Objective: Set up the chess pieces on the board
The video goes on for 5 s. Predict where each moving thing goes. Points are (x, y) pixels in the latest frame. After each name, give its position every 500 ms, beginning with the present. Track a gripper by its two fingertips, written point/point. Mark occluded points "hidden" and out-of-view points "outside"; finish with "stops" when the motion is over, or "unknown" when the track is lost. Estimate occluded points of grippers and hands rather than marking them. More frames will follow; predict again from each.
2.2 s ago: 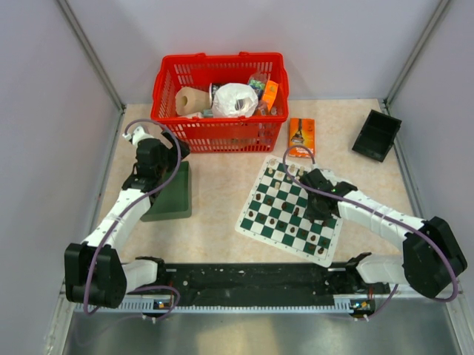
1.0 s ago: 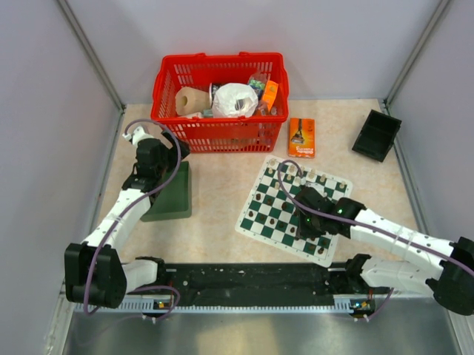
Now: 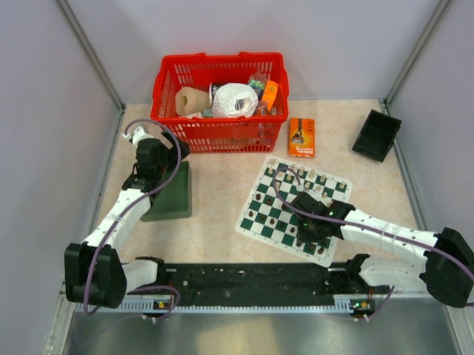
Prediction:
right gripper: (298, 239)/(302, 242) (296, 238)/(304, 243) (300, 216)/(308, 222) (310, 208)/(319, 215) (307, 206)/(316, 212) (297, 205)/(306, 209) (294, 207)/(302, 209) (293, 207)/(301, 209) (294, 208)/(300, 210) (293, 209)/(298, 210) (289, 209)/(294, 211)

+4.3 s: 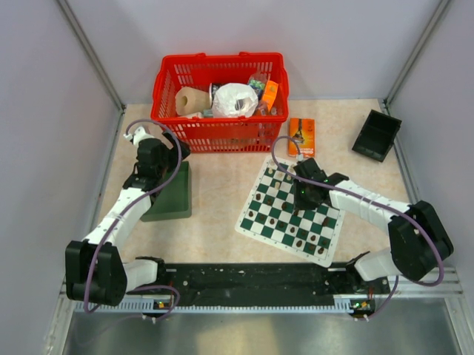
dark chess piece: (296, 212) (292, 211) (287, 213) (287, 230) (288, 236) stops
right gripper: (295, 209)/(299, 210) (291, 209)/(295, 211) (287, 211)/(291, 214) (285, 228)/(290, 232) (287, 234)/(291, 237) (287, 234)/(291, 237) (287, 235)/(292, 237) (287, 236)/(292, 238) (286, 236)/(292, 238) (291, 228)/(300, 232) (306, 219)/(314, 224)

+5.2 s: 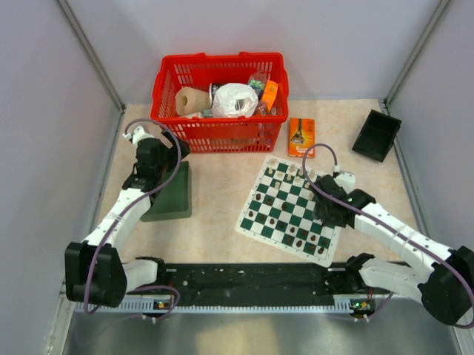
tall dark chess piece: (324, 222) (324, 222) (324, 222) (324, 222) (324, 222) (311, 207) (281, 222) (275, 225) (275, 230) (276, 233) (278, 234)
right gripper: (315, 217)/(323, 223) (317, 218)/(325, 223) (319, 219)/(327, 223) (321, 220)/(327, 223) (322, 220)/(327, 223) (309, 205)/(313, 208) (279, 220)/(283, 224) (274, 224)/(278, 227) (273, 229)/(278, 232) (274, 231)/(279, 234) (276, 233)/(281, 235)

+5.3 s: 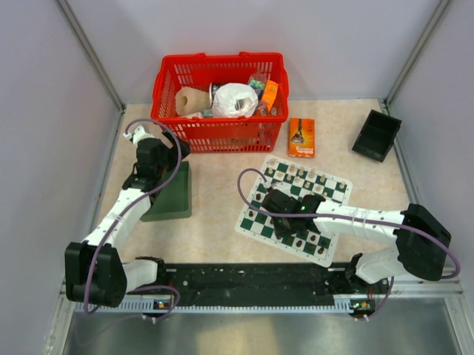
right gripper: (276, 233)/(281, 235) (276, 233)/(281, 235) (276, 233)/(281, 235) (276, 233)/(281, 235) (274, 233)/(283, 236) (272, 230)/(281, 234) (276, 214)/(285, 217) (279, 204)/(288, 207) stops

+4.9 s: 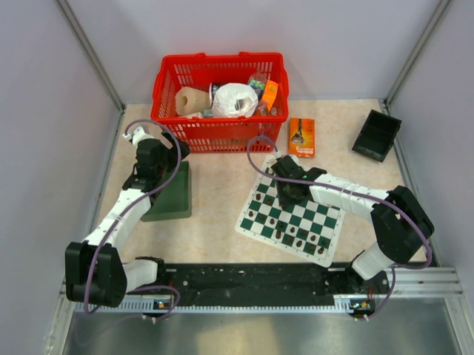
dark chess piece: (285, 206) (285, 206) (280, 204) (266, 212) (266, 225) (268, 229) stops
right gripper: (282, 205)/(287, 206) (282, 205)/(287, 206) (277, 203)/(282, 205) (264, 211)/(269, 214) (264, 223)/(269, 225) (266, 227)/(271, 230) (265, 228)/(272, 230) (264, 217)/(273, 220) (259, 200)/(268, 201) (253, 196)/(261, 195) (253, 196)/(261, 195)

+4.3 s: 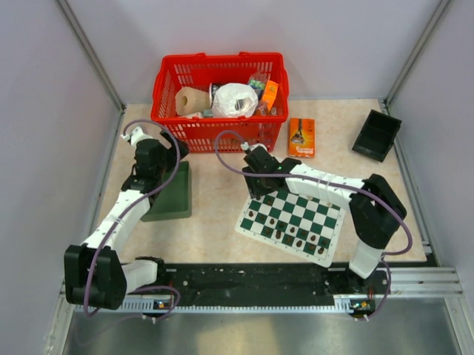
dark chess piece: (258, 197) (258, 197) (258, 197) (258, 197) (258, 197) (254, 203) (253, 212) (255, 221) (257, 226) stops
right gripper: (253, 196)/(261, 195) (253, 196)/(261, 195) (254, 196)/(261, 195) (254, 197)/(261, 195) (255, 197)/(261, 196) (252, 202)/(257, 203) (250, 211)/(255, 213) (253, 220)/(258, 221) (254, 224)/(260, 225) (253, 225)/(261, 226) (254, 215)/(263, 216)

